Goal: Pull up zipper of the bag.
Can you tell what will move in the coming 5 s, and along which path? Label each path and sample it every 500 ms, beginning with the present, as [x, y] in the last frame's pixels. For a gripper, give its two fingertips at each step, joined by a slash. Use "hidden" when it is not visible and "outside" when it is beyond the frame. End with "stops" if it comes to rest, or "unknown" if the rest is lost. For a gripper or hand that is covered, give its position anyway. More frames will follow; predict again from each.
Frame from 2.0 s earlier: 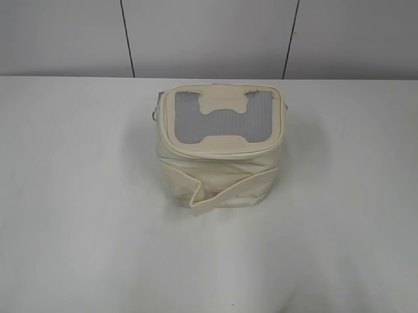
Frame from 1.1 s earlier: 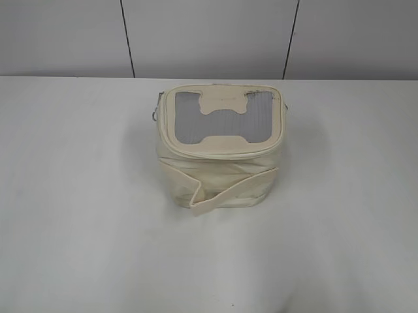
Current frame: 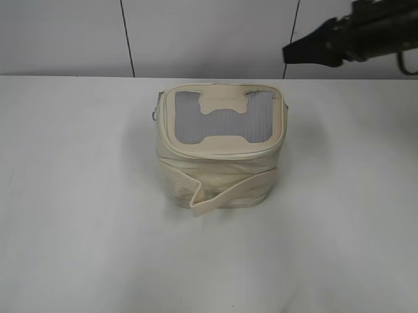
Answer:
metal ring zipper pull: [156, 109] [155, 109] [153, 107] [152, 107] [152, 107] [154, 106] [146, 110] [152, 110] stops
metal ring zipper pull: [286, 109] [286, 109] [284, 111] [283, 112] [283, 119] [282, 114] [281, 112] [278, 111] [278, 117] [278, 112] [278, 112]
robot's left gripper: outside outside outside [103, 81]/[113, 94] [141, 111]/[150, 130] [160, 109]/[165, 117] [148, 126]/[148, 127] [136, 162]/[136, 162] [115, 138]/[127, 149] [129, 115]/[144, 133] [136, 109]/[152, 125]
robot's right gripper: [282, 55]/[293, 51] [194, 81]/[202, 76] [196, 99]/[197, 98] [195, 98]/[196, 97] [193, 97]/[194, 96] [193, 97]/[194, 97] [193, 97]/[194, 97] [190, 98]/[191, 97] stops

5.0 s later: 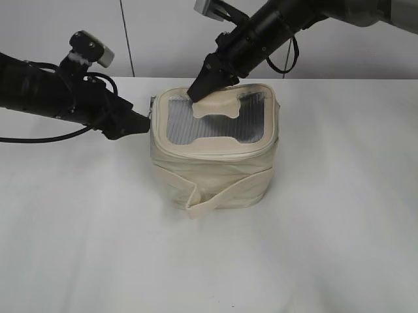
metal ring zipper pull: [151, 112] [151, 111] [151, 110] [151, 109] [149, 109] [145, 116] [140, 132] [152, 169] [183, 192] [214, 183] [223, 184]
robot's left gripper: [136, 110]/[152, 126] [139, 103]/[155, 116] [146, 108]/[158, 122] [153, 106]/[161, 118] [164, 113]/[164, 114] [147, 122]/[148, 123] [133, 133]/[133, 134] [154, 177]/[155, 178] [184, 222]/[185, 224] [241, 205]/[242, 207] [201, 203]/[218, 225]
robot's right gripper: [189, 97]/[190, 97] [190, 97]/[191, 97] [190, 97]/[191, 97] [190, 97]/[191, 97] [190, 97]/[191, 97] [190, 97]/[191, 97] [187, 97]/[188, 97] [187, 97]/[188, 97] [187, 100]/[188, 100] [187, 98]/[188, 98] [221, 60]/[236, 64]

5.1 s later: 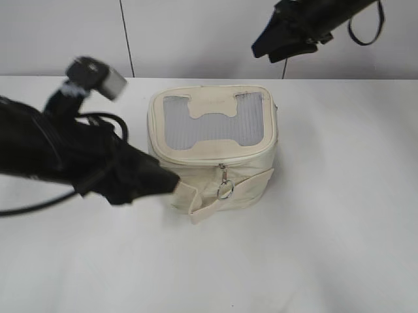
metal ring zipper pull: [225, 185] [225, 185] [225, 185] [227, 182] [228, 180] [227, 178] [228, 178] [230, 179] [231, 178] [222, 179] [212, 180]
metal ring zipper pull: [276, 112] [276, 112] [276, 112] hidden hidden hidden [275, 121] [283, 135] [278, 165] [253, 172] [226, 177]
robot's left gripper: [167, 174]/[184, 192] [205, 56]/[216, 62] [243, 85]/[252, 95] [241, 97]/[243, 99] [241, 97]/[242, 98] [241, 97]/[242, 98] [241, 97]/[242, 98] [240, 97]/[242, 98] [241, 96]/[242, 97] [240, 99]/[241, 100] [225, 71]/[236, 75]
robot's right gripper: [249, 54]/[263, 60] [294, 115]/[307, 115] [291, 127]/[304, 124] [285, 140]/[297, 137] [275, 136]/[287, 132] [260, 136]/[273, 130] [258, 125]/[259, 125] [281, 149]/[282, 149] [280, 183]/[281, 183] [186, 199]/[187, 198] [218, 195]/[240, 186]

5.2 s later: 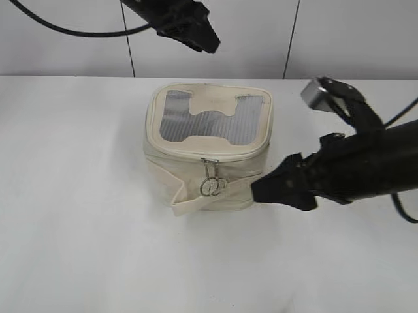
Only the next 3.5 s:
robot's left gripper: [208, 47]/[219, 50] [110, 54]/[124, 58] outside stops
robot's right gripper: [251, 189]/[275, 185] [384, 236]/[414, 231] outside outside stops

